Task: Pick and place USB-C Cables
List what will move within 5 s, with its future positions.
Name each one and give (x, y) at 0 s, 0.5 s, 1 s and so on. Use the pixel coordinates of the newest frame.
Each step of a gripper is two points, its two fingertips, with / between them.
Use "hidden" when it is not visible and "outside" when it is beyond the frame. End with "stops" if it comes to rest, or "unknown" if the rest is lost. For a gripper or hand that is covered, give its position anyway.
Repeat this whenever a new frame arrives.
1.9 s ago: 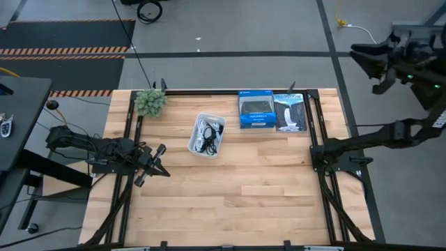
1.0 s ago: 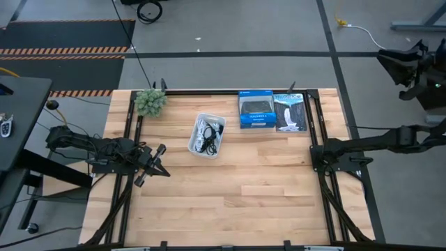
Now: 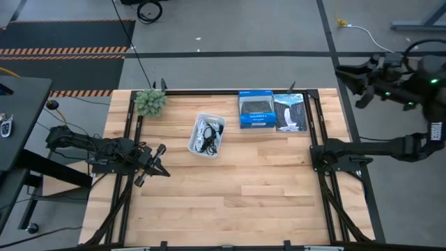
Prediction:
robot's right gripper: (333, 72)/(334, 67) (306, 82)/(306, 77) (288, 94)/(287, 90) (278, 106)/(277, 103) (274, 118)/(272, 116) (271, 131)/(269, 130) (273, 141)/(271, 141) (270, 149)/(270, 149) (270, 150)/(270, 150) (271, 152)/(271, 152) (275, 147)/(275, 147)

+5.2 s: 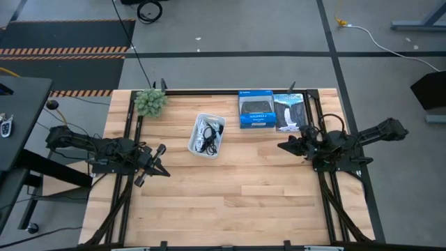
robot's left gripper: (169, 175)/(169, 175) (169, 175)/(169, 175) (169, 175)/(169, 175) (169, 175)/(169, 175) (169, 175)/(169, 175) (169, 175)/(169, 175) (169, 175)/(169, 175) (169, 175)/(169, 175) (175, 162)/(175, 162) stops

